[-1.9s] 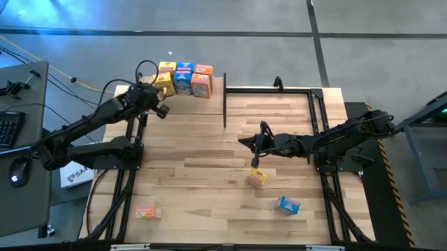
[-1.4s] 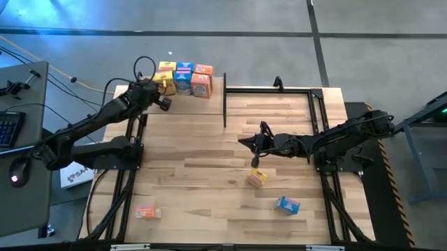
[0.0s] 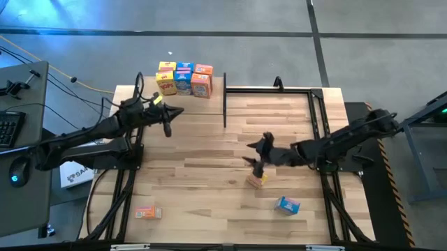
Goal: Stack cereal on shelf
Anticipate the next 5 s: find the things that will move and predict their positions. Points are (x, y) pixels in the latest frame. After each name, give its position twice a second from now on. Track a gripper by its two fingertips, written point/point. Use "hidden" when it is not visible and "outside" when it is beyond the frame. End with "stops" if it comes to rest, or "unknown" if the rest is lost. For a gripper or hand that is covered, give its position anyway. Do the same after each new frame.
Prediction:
yellow cereal box: (256, 178) (256, 178) (256, 178) (256, 178) (238, 170) (209, 158) (195, 150) (191, 147) stops
robot's left gripper: (184, 110)/(184, 110) (186, 113)/(186, 113) (186, 114)/(186, 114) (186, 114)/(186, 114) (186, 113)/(186, 113) (186, 115)/(186, 115) (185, 115)/(185, 115) (185, 116)/(185, 116) (185, 118)/(185, 119) (186, 120)/(186, 121) (187, 130)/(187, 138)
robot's right gripper: (242, 157)/(246, 146) (254, 182)/(261, 168) (255, 185)/(263, 173) (256, 182)/(260, 176) (246, 177)/(249, 170) (208, 159)/(209, 151) (194, 153)/(193, 146) (192, 147)/(192, 140) (189, 151)/(188, 139) (205, 147)/(204, 143) (218, 148)/(218, 146)

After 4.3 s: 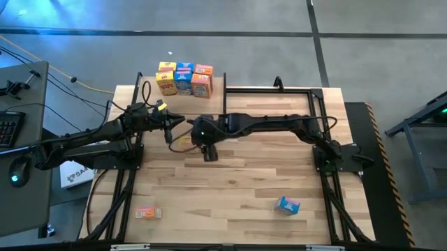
yellow cereal box: (188, 145) (188, 145) (188, 145) (188, 145) (188, 145) (182, 138) (166, 111) (164, 99) stops
robot's left gripper: (185, 118)/(185, 119) (188, 128)/(189, 132) (186, 134)/(186, 145) (188, 134)/(189, 146) (187, 136)/(187, 146) (182, 134)/(181, 142) (163, 104)/(164, 113) (159, 92)/(161, 100) (161, 88)/(162, 97) stops
robot's right gripper: (198, 148)/(197, 138) (211, 149)/(211, 147) (226, 150)/(226, 150) (227, 151)/(227, 151) stops

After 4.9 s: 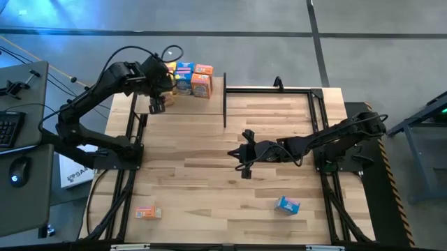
blue cereal box: (287, 206) (287, 206) (287, 206) (287, 206) (287, 206) (287, 206) (287, 206) (287, 206) (287, 206) (287, 205) (278, 201)
robot's left gripper: (162, 87)/(164, 97) (160, 83)/(162, 95) (148, 99)/(150, 102) (153, 94)/(153, 94) (155, 89)/(155, 89) (153, 89)/(153, 89) (170, 106)/(170, 106) (184, 111)/(184, 111) (189, 113)/(189, 113) (192, 113)/(192, 113) (192, 115)/(192, 115)
robot's right gripper: (227, 154)/(227, 154) (227, 154)/(227, 154) (227, 154)/(227, 154) (227, 154)/(227, 154) (227, 154)/(227, 154) (227, 154)/(227, 154) (245, 167)/(245, 167) (279, 191)/(281, 184) (291, 212)/(297, 198) (292, 213)/(297, 199) (290, 213)/(292, 206)

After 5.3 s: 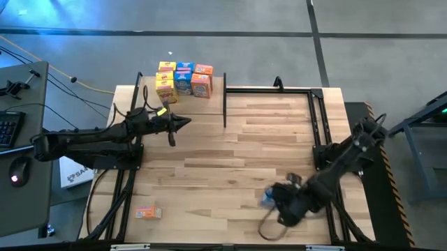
blue cereal box: (272, 199) (242, 177) (212, 154) (199, 146) (198, 147) (198, 147) (198, 147) (198, 147) (198, 147) (196, 140) (192, 122)
robot's left gripper: (191, 120)/(191, 120) (191, 121)/(191, 121) (191, 121)/(191, 121) (191, 122)/(191, 122) (191, 122)/(191, 122) (192, 126)/(192, 127) (191, 133)/(192, 143) (199, 135)/(200, 148) (199, 139)/(199, 150) (197, 137)/(196, 145) (186, 103)/(186, 112)
robot's right gripper: (278, 207)/(280, 199) (233, 161)/(232, 154) (208, 149)/(207, 142) (203, 150)/(202, 143) (204, 149)/(202, 137) (218, 145)/(218, 143) (234, 138)/(234, 138) (236, 146)/(236, 145) stops

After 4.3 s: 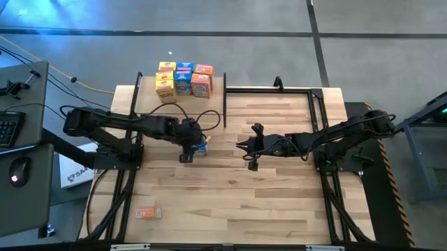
blue cereal box: (198, 146) (194, 129) (189, 112) (184, 95) stops
robot's left gripper: (198, 140)/(198, 149) (191, 119)/(190, 129) (181, 90)/(181, 99) (182, 89)/(183, 98) (183, 91)/(184, 99) (181, 82)/(182, 95) (182, 95)/(183, 104) (181, 101)/(181, 101) (180, 94)/(180, 95) (175, 102)/(176, 102) (164, 94)/(165, 94)

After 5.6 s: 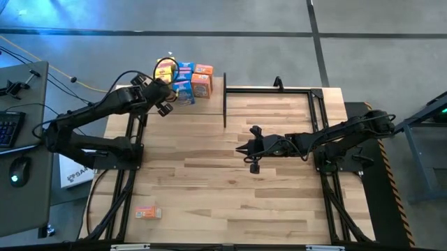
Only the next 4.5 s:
robot's left gripper: (158, 89)/(159, 89) (175, 103)/(175, 104) (183, 99)/(183, 100) (179, 95)/(180, 95) (184, 98)/(184, 98) (189, 98)/(189, 98) (188, 97)/(188, 97) (192, 124)/(192, 124) (172, 167)/(172, 174) (159, 196)/(160, 213)

